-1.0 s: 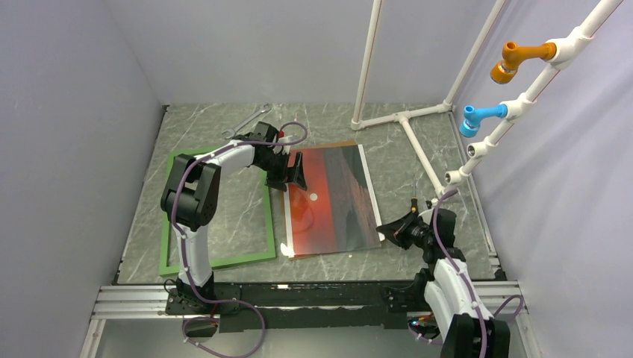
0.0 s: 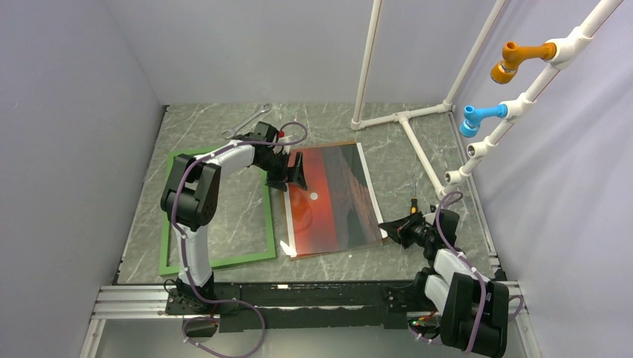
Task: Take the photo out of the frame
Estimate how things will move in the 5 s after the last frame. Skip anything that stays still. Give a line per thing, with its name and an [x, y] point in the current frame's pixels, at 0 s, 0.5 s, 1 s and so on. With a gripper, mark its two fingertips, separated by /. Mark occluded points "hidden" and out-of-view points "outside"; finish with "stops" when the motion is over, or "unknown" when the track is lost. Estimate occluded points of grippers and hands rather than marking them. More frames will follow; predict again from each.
sunset photo print: [331, 199] [334, 197] [349, 191] [364, 185] [379, 179] [366, 172] [332, 175] [318, 160] [320, 167] [324, 188] [326, 199]
robot's left gripper: [288, 190]/[307, 189] [288, 190]/[307, 189] [284, 189]/[304, 187] [284, 189]/[304, 188] [285, 189]/[304, 188] [286, 189]/[305, 188] [272, 173]/[291, 171] [252, 156]/[274, 154] [253, 159]/[275, 157] stops
robot's right gripper: [380, 224]/[380, 225] [384, 216]/[384, 216] [386, 211]/[386, 211] [398, 192]/[398, 193] [403, 170]/[403, 170] [379, 149]/[380, 149] [332, 152]/[333, 152] [342, 147]/[342, 147] [367, 191]/[368, 192] [374, 207]/[374, 208] [378, 218]/[379, 218]

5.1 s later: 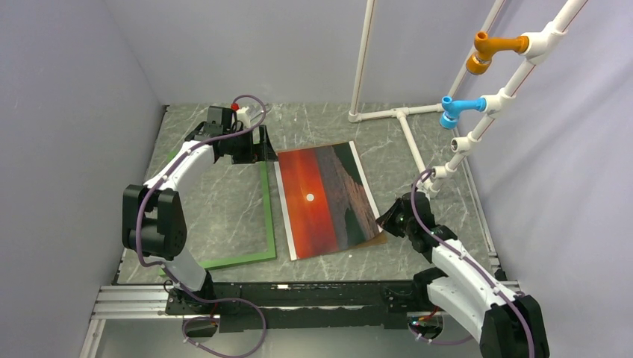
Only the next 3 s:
robot's left gripper: [257, 161]/[278, 159] [257, 162]/[278, 161] [266, 153]/[288, 161] [258, 178]/[277, 187] [225, 191]/[246, 209] [217, 202]/[237, 219] [209, 198]/[232, 211]
robot's right gripper: [378, 220]/[378, 220] [377, 225]/[381, 228] [375, 220]/[395, 232] [377, 213]/[403, 226] [369, 195]/[395, 204] [379, 194]/[402, 198] [411, 190]/[432, 196]

